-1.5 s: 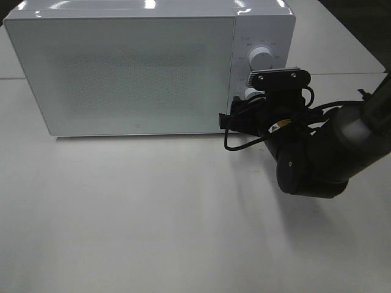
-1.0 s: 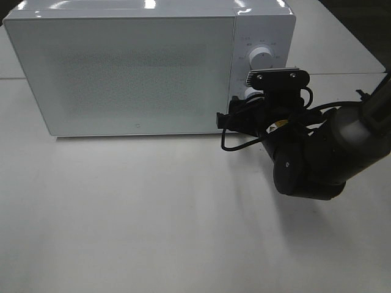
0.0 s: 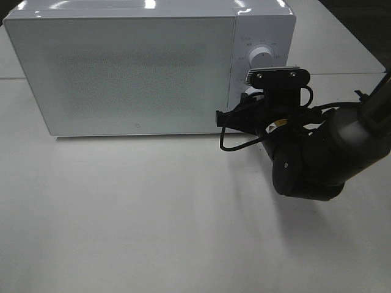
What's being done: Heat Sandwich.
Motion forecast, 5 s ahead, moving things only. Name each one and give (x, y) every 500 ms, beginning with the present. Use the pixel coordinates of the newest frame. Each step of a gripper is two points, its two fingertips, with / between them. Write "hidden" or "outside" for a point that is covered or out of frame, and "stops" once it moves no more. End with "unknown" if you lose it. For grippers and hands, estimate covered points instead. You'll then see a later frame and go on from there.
black robot gripper: (244, 95)/(264, 96) (245, 93)/(263, 99) (247, 91)/(262, 102) (251, 88)/(258, 105) (256, 87)/(253, 106) (257, 87)/(252, 106) (257, 86)/(252, 107) (258, 82)/(252, 113) (258, 85)/(253, 123) (252, 90)/(245, 121) (253, 108)/(241, 125)

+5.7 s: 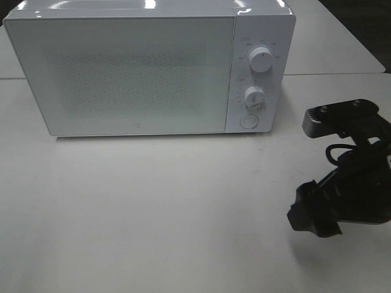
black robot gripper: (294, 211)/(291, 217) outside outside outside outside outside outside (368, 81)/(370, 79) (328, 99)/(331, 96) (283, 121)/(287, 118) (267, 130)/(271, 127)

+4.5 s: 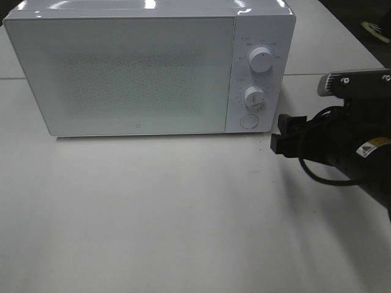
white microwave door: (127, 76) (127, 76) (127, 76) (127, 76) (127, 76) (127, 76) (127, 76) (127, 76) (122, 90) (116, 107) (90, 128)
black robot gripper: (280, 122)/(284, 120) (266, 130)/(270, 128) (262, 134)/(265, 133) (273, 129)/(273, 132) (270, 139)/(270, 143) (252, 127)/(252, 131) (247, 120)/(247, 124) (247, 119)/(247, 122) stops

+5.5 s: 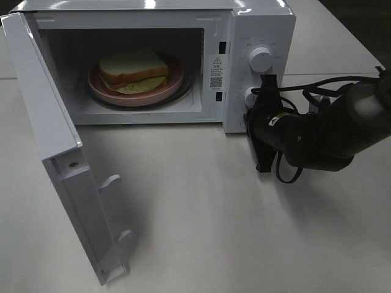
black robot gripper: (247, 116)/(247, 120) (251, 122)/(251, 125) (246, 128)/(246, 132) (240, 140)/(248, 151) (255, 169)/(275, 179) (281, 187)/(299, 177) (287, 193)/(305, 172) (283, 190)/(298, 167) (244, 162)/(254, 143) (208, 139)/(214, 122) (183, 132)/(188, 117)

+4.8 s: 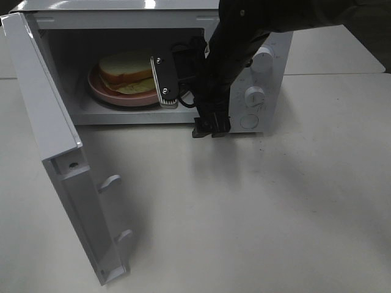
pink plate with sandwich: (136, 78) (136, 78) (136, 78) (136, 78) (137, 77) (140, 77) (143, 80) (142, 90) (145, 96) (153, 104) (167, 111)
black robot gripper: (193, 136)/(198, 120) (169, 126)/(172, 113) (157, 121)/(161, 107) (154, 116)/(157, 101) (155, 110)/(157, 98) (158, 106)/(159, 97) (166, 106)/(166, 99) (172, 113)/(173, 106) (180, 117)/(180, 110) (192, 124)/(192, 117) (210, 132)/(208, 124)

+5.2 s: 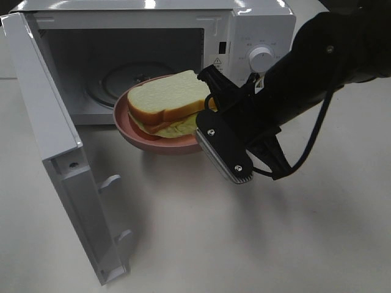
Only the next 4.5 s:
pink plate with sandwich: (173, 114) (202, 126) (230, 139) (267, 146) (304, 146) (340, 146) (367, 153) (384, 163) (390, 173) (390, 180)
black robot gripper: (218, 136)/(215, 127) (245, 158)/(241, 150) (272, 181)/(267, 174) (309, 194)/(304, 185) (342, 192)/(339, 183) (375, 191)/(373, 181) (376, 191)/(376, 182) (368, 189)/(371, 180) (364, 191)/(369, 182) (359, 199)/(366, 189)

